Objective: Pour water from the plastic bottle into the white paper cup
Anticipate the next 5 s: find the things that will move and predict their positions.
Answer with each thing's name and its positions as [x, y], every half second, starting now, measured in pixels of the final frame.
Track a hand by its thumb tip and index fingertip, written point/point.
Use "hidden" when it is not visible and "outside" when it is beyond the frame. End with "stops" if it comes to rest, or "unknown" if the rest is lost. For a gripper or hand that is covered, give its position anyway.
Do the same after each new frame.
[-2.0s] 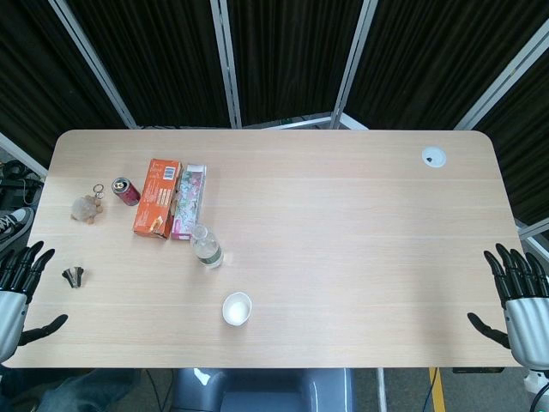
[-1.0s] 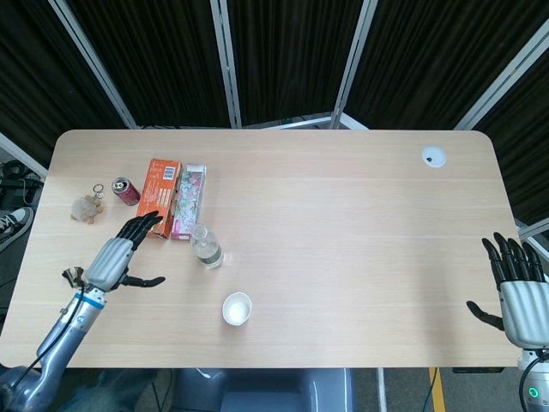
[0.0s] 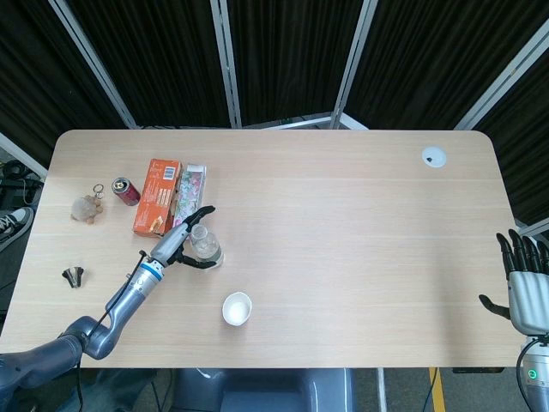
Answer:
clear plastic bottle: [207, 246] [208, 246] [208, 245] [200, 242] [186, 255] [190, 264] [198, 268] [204, 265] [204, 262] stops
left robot hand: [216, 263]/[214, 209] [223, 263]/[224, 216] [225, 252]/[228, 240] [215, 252]/[218, 241] [192, 270]/[201, 246] [186, 279]/[203, 254] [191, 282]/[212, 258] [196, 280]/[220, 256] [197, 277]/[222, 252] [199, 275]/[224, 252] [201, 275]/[226, 252]

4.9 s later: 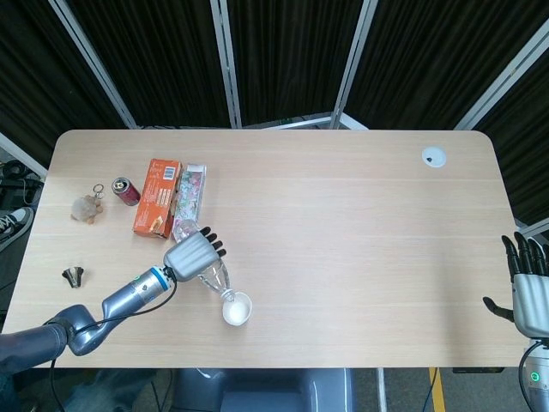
clear plastic bottle: [204, 260] [205, 258] [206, 258] [206, 259] [207, 260] [205, 245] [208, 249] [214, 255] [214, 259] stops
left robot hand: [201, 275]/[226, 252] [202, 275]/[228, 252] [203, 274]/[229, 252] [203, 275]/[227, 251] [205, 273]/[223, 252] [221, 255]/[224, 243] [225, 255]/[228, 246] [228, 262]/[231, 246] [220, 270]/[222, 227] [187, 274]/[188, 216] [130, 284]/[127, 223]

